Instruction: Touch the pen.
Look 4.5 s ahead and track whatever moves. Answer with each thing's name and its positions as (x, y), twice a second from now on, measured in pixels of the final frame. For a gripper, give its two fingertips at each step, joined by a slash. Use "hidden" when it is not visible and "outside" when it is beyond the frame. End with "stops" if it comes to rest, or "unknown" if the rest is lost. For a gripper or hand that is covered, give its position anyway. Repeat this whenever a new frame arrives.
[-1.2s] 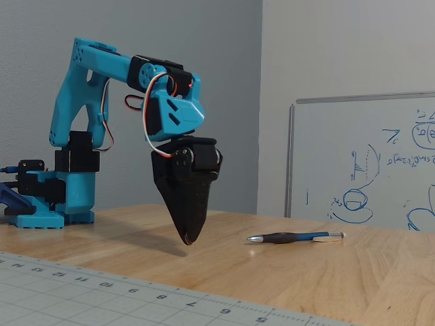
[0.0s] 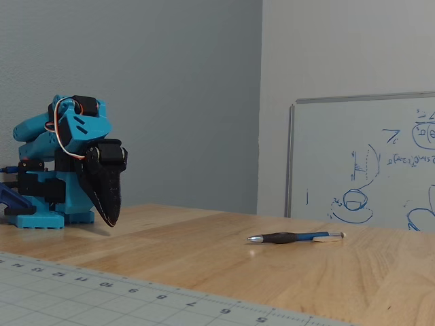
black gripper: (111, 226)/(114, 223) (163, 196)/(165, 192) (214, 166)/(216, 161) (272, 184)/(275, 178) (292, 217)/(295, 212) (293, 226)/(296, 221) (292, 230)/(296, 225) (293, 233)/(297, 228) stops

